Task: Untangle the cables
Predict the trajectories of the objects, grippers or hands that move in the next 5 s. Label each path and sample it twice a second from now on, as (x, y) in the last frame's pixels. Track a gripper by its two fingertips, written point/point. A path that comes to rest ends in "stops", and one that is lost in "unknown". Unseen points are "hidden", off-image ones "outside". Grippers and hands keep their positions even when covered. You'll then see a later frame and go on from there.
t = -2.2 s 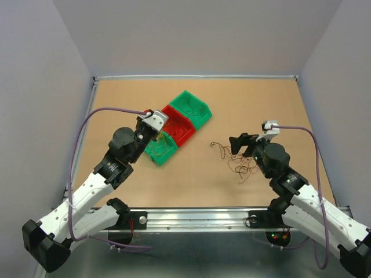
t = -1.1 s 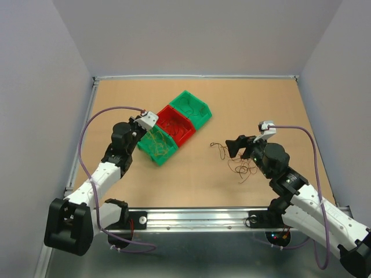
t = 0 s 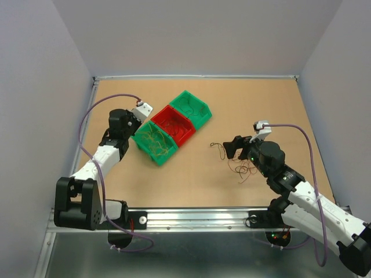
dark brown cable: (232, 159) (232, 159) (232, 159) (232, 159) (232, 159) (232, 159) (233, 160) (238, 162) (237, 161) (231, 154) (221, 149)
red-orange cable: (242, 167) (242, 167) (242, 167) (242, 167) (242, 167) (242, 167) (243, 167) (243, 167) (243, 167) (240, 165) (232, 162)
red-orange cable: (245, 162) (245, 162) (245, 162) (245, 162) (245, 162) (245, 162) (245, 162) (245, 162) (244, 162) (240, 160) (231, 159)
robot's left gripper: (134, 119)/(134, 119) (135, 115)/(135, 115) (154, 133)/(154, 133) (155, 135)/(157, 137) (147, 122)/(154, 129) (173, 124)/(183, 141) (217, 137)/(221, 156) (212, 140)/(214, 158) (218, 141)/(217, 150) (217, 137)/(217, 137) (209, 125)/(209, 125)
robot's right gripper: (224, 142)/(241, 139) (224, 142)/(241, 138) (224, 142)/(241, 139) (224, 142)/(241, 138) (224, 142)/(241, 138) (229, 142)/(247, 143) (252, 136)/(270, 144) (255, 138)/(273, 145) (249, 139)/(267, 145) (246, 138)/(264, 143) (216, 148)/(231, 139)

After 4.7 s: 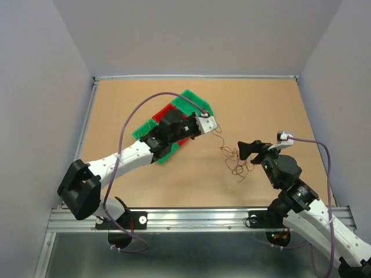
dark brown cable: (230, 152) (220, 148) (214, 142) (211, 139) (212, 143) (211, 145) (209, 145) (201, 144) (206, 130) (182, 112) (150, 100)
red-orange cable: (239, 165) (231, 163) (226, 162) (218, 163) (220, 170) stops
red-orange cable: (239, 160) (231, 159) (226, 158) (217, 158) (219, 169) (218, 169) (218, 168) (217, 168) (214, 157) (239, 142) (268, 131)
robot's left gripper: (209, 121)/(209, 121) (209, 126)/(209, 126) (185, 106)/(185, 106) (194, 118)/(198, 127) (203, 125)/(205, 145) (213, 136)/(213, 156) (216, 144)/(216, 159) (219, 150)/(219, 150) (224, 126)/(224, 126) (192, 66)/(192, 66) (162, 85)/(162, 85)
robot's right gripper: (238, 141)/(255, 141) (209, 153)/(221, 143) (207, 142)/(207, 142) (229, 140)/(229, 140) (222, 141)/(222, 141) (216, 144)/(216, 144) (213, 142)/(213, 142) (215, 141)/(217, 138) (204, 153)/(211, 142) (219, 132)/(219, 132) (268, 133)/(268, 133)

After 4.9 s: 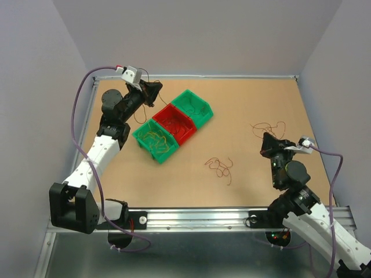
dark brown cable: (150, 100) (157, 103) (173, 115) (171, 118) (167, 118) (176, 124) (177, 123) (177, 123) (178, 122) stops
red-orange cable: (268, 130) (263, 135) (265, 134) (261, 135) (260, 135) (258, 135) (258, 135) (256, 135) (255, 135) (254, 136) (252, 138)
robot's left gripper: (161, 83)/(161, 83) (171, 90)/(171, 90) (185, 102)/(185, 102) (173, 102)/(173, 102) (167, 101)/(167, 101) (181, 116)/(181, 116) (184, 111)/(184, 111) (175, 121)/(175, 121) (173, 126)/(173, 126) (180, 117)/(175, 124) (181, 109)/(171, 123)
robot's right gripper: (266, 132)/(266, 132) (261, 138)/(261, 138) (264, 137)/(264, 137) (260, 137)/(260, 137) (259, 138)/(259, 138) (257, 138)/(257, 138) (257, 138)/(257, 138) (256, 138)/(256, 138) (255, 138)/(255, 138) stops

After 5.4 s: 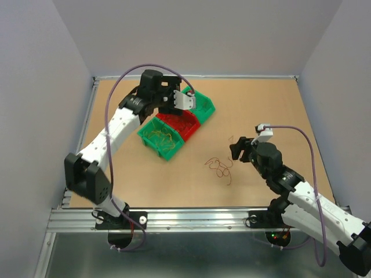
red-orange cable: (220, 169) (220, 169) (220, 169) (220, 169) (220, 169) (220, 169) (220, 169) (220, 169) (218, 168) (216, 166) (230, 162)
red-orange cable: (242, 147) (243, 155) (244, 157) (244, 157) (244, 157) (244, 157) (244, 157) (244, 157) (243, 156) (241, 155) (239, 156)
robot's left gripper: (173, 83)/(174, 104) (156, 97)/(171, 108) (159, 122)/(163, 125) (159, 121)/(165, 125) (153, 112)/(163, 118) (159, 128)/(165, 132) (161, 125)/(161, 125) (168, 107)/(168, 107) (174, 119)/(176, 121) (164, 111)/(172, 118) (164, 111)/(173, 119)
robot's right gripper: (231, 144)/(243, 144) (214, 143)/(225, 141) (217, 136)/(227, 134) (218, 135)/(229, 133) (219, 136)/(230, 134) (219, 136)/(230, 134) (219, 136)/(229, 134) (218, 137)/(229, 135) (213, 158)/(229, 153) (214, 159)/(214, 159) (233, 147)/(239, 147)

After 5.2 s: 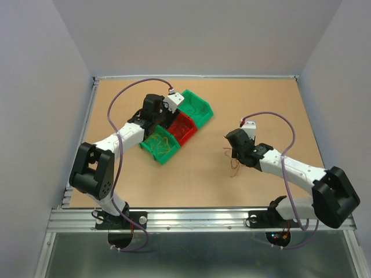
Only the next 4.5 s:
green bin: (158, 143) (158, 143) (158, 143) (158, 143) (158, 143) (159, 142) (157, 141) (153, 141) (149, 140) (147, 140)
red bin: (177, 126) (177, 126) (177, 126) (177, 126) (177, 126) (177, 125) (176, 124) (173, 125) (170, 125) (168, 125)
yellow cable: (159, 144) (159, 144) (159, 144) (159, 144) (159, 144) (160, 143) (158, 142) (154, 141) (150, 141) (148, 140)
dark brown cable: (178, 127) (178, 127) (178, 127) (178, 127) (178, 127) (178, 126) (177, 125) (174, 126) (170, 126) (169, 126)
red-orange cable: (234, 160) (232, 160) (229, 159) (205, 124) (194, 105) (195, 108) (194, 110) (193, 112) stops
red-orange cable: (239, 156) (235, 155) (230, 153) (204, 120) (193, 102) (194, 105) (194, 109) (192, 110) (191, 112) (191, 113)
robot's left gripper: (164, 111)/(173, 119) (165, 112)/(174, 120) (165, 112)/(174, 120) (159, 108)/(168, 115) (158, 106)/(168, 113) (157, 106)/(167, 114) (157, 106)/(167, 113) (156, 106)/(167, 113) (154, 105)/(165, 113) (114, 111)/(129, 114)
robot's right gripper: (237, 151)/(246, 151) (228, 152)/(247, 152) (226, 153)/(226, 153) (199, 115)/(199, 115) (184, 103)/(184, 103) (195, 105)/(195, 105) (191, 118)/(191, 118) (194, 121)/(201, 119) (189, 114)/(205, 108) (231, 131)/(249, 123)

